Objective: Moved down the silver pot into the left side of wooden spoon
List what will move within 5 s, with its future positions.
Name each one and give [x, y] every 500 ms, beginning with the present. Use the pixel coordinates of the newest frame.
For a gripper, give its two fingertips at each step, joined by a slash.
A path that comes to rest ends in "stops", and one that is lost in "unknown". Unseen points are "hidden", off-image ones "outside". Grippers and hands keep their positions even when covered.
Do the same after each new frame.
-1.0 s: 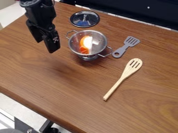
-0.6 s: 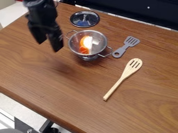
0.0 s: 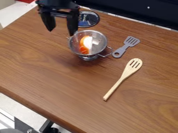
black robot gripper: [50, 31]/[72, 36] [72, 32]/[95, 36] [83, 32]/[106, 36] [93, 32]/[117, 35] [107, 34]/[131, 37] [98, 37]/[122, 40] [98, 42]/[121, 43] [98, 44]/[120, 45] [98, 45]/[115, 46] [98, 45]/[110, 46] [99, 46]/[105, 46]

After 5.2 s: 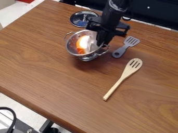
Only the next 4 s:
silver colander pot: [86, 45] [76, 51] [65, 58] [66, 60] [70, 62] stops
orange and white toy sushi: [84, 44] [74, 51] [64, 57] [65, 60] [69, 62] [67, 62] stops
black robot gripper: [99, 46]/[103, 46] [89, 52]/[94, 53] [79, 59]/[85, 61] [80, 63]/[87, 65] [83, 66]/[92, 68] [77, 63]/[96, 64] [75, 58]/[101, 58] [75, 48]/[99, 49] [75, 35]/[98, 38]

